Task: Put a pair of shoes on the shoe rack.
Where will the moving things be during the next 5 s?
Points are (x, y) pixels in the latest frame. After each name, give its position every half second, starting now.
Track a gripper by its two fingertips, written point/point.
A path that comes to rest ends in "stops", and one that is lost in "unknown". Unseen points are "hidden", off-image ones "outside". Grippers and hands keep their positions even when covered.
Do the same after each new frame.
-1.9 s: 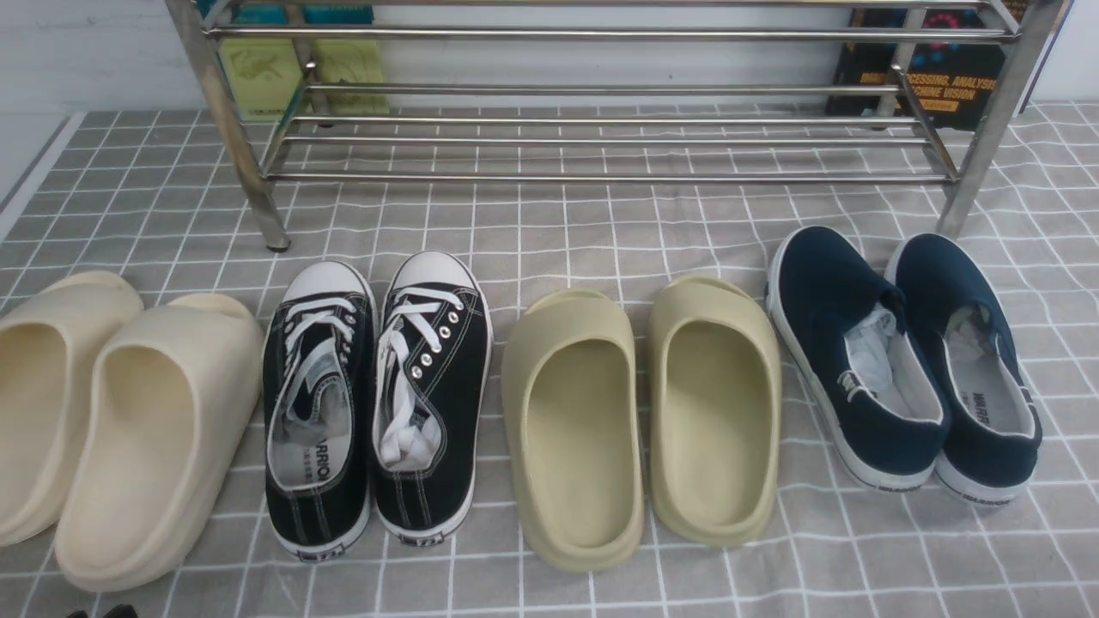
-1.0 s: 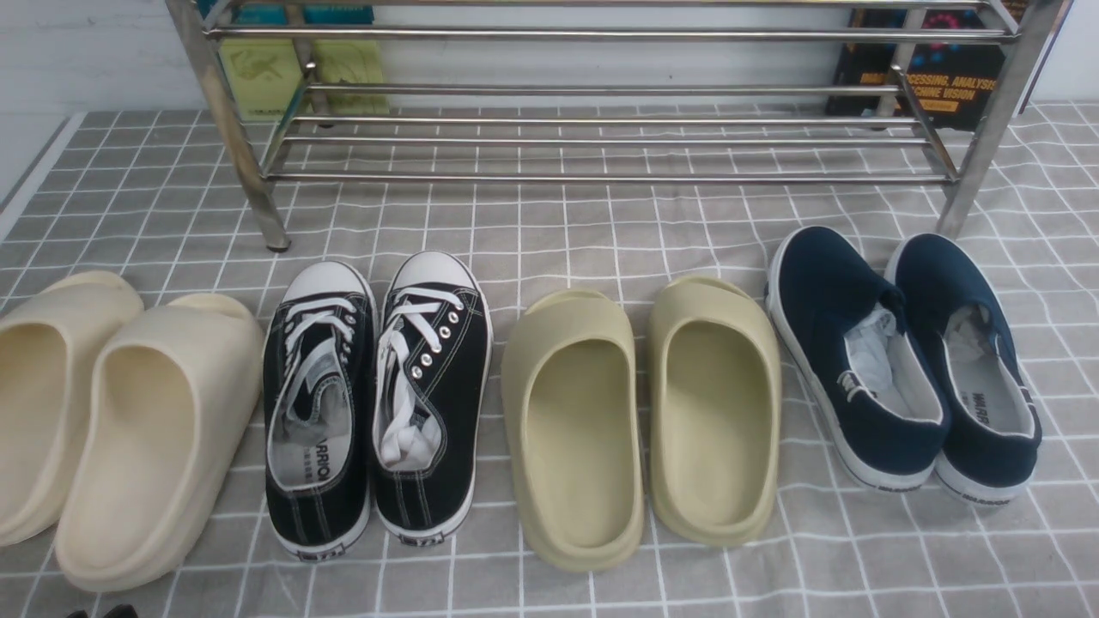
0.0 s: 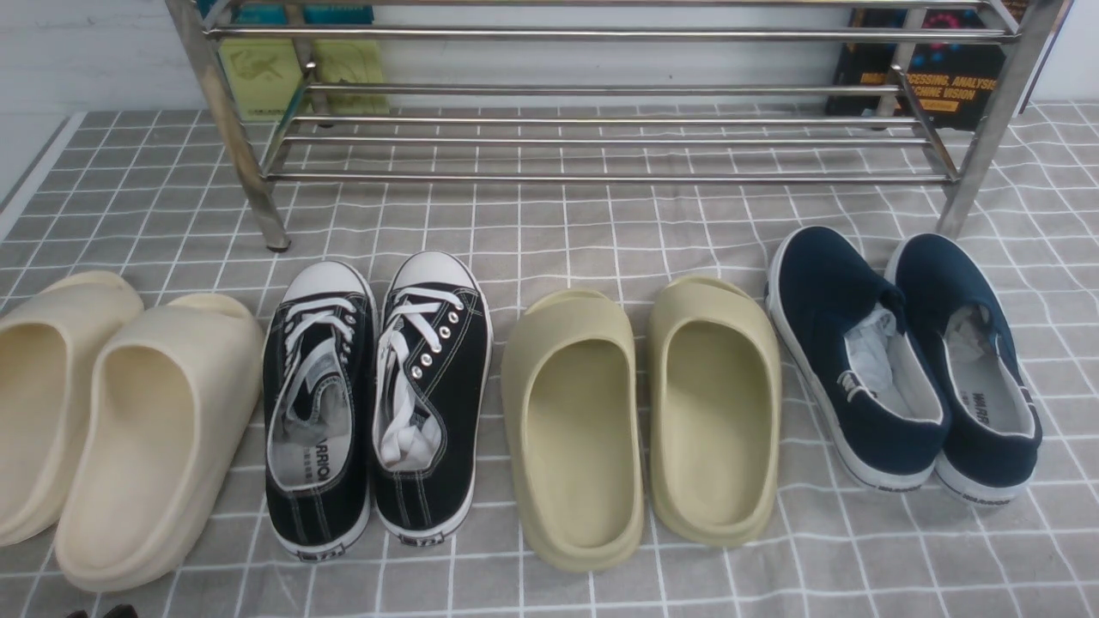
navy slip-on shoe: (855, 359) (855, 359) (855, 359) (855, 359) (855, 359) (855, 359) (830, 272) (805, 186) (777, 146) (759, 129) (759, 129)
robot's right gripper: outside outside outside outside (964, 359)/(995, 352) (834, 383)/(866, 376) (842, 332)/(849, 331) (801, 211)/(807, 209) (734, 130)/(742, 128) (745, 78)/(805, 69) (936, 148)/(1014, 143)

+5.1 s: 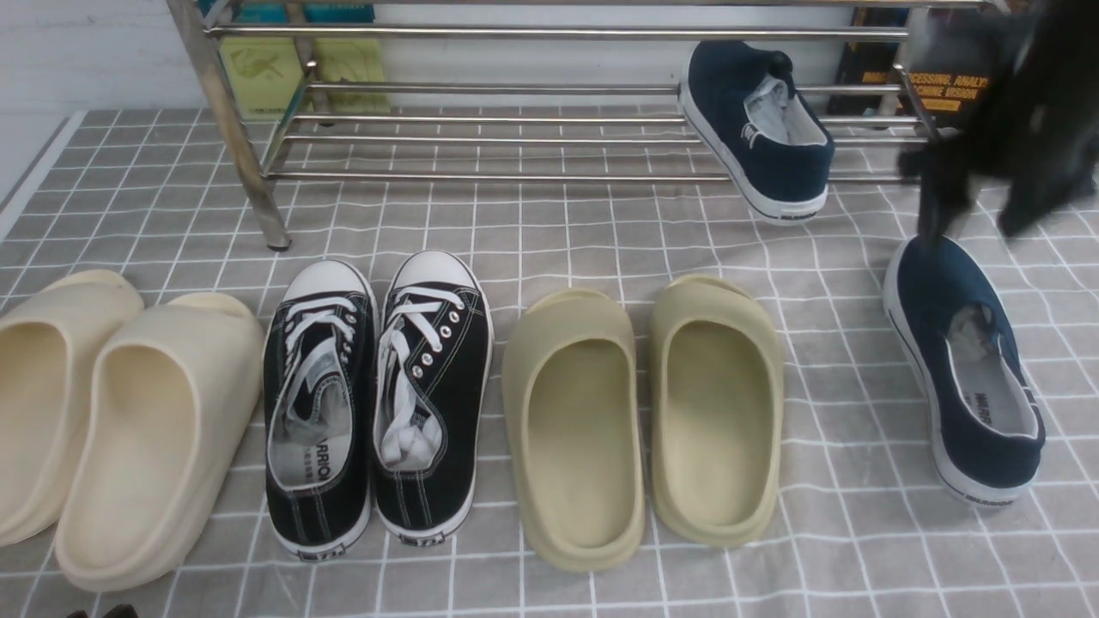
navy slip-on shoe: (967, 367) (967, 367) (975, 252) (909, 170) (872, 131) (862, 124) (867, 128) (867, 130) (865, 130) (881, 118) (871, 127)
robot's right gripper: (926, 239)/(1001, 233) (921, 380)/(956, 378) (948, 255)/(952, 255) (885, 148)/(889, 147) (850, 134)/(853, 133) (821, 130)/(836, 125) (840, 126)/(890, 107) (902, 100)/(908, 98) (948, 176)/(948, 176) (971, 173)/(972, 173) (930, 177)/(968, 173)

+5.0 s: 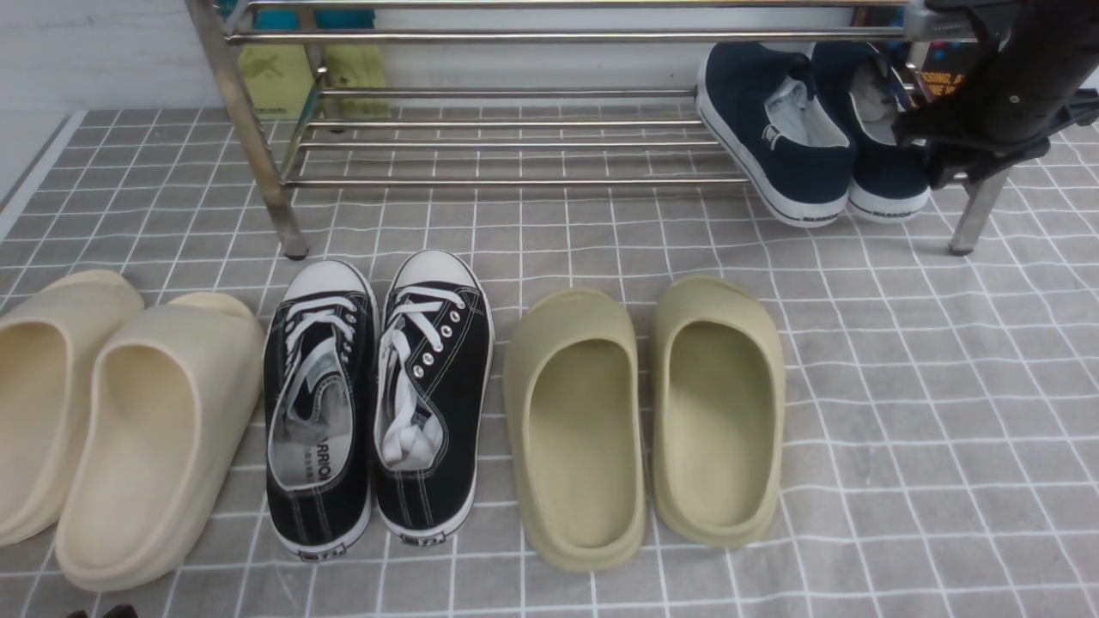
robot's right gripper: (930, 177)/(968, 173) (983, 75)/(1007, 71) outside outside outside outside outside outside outside outside outside

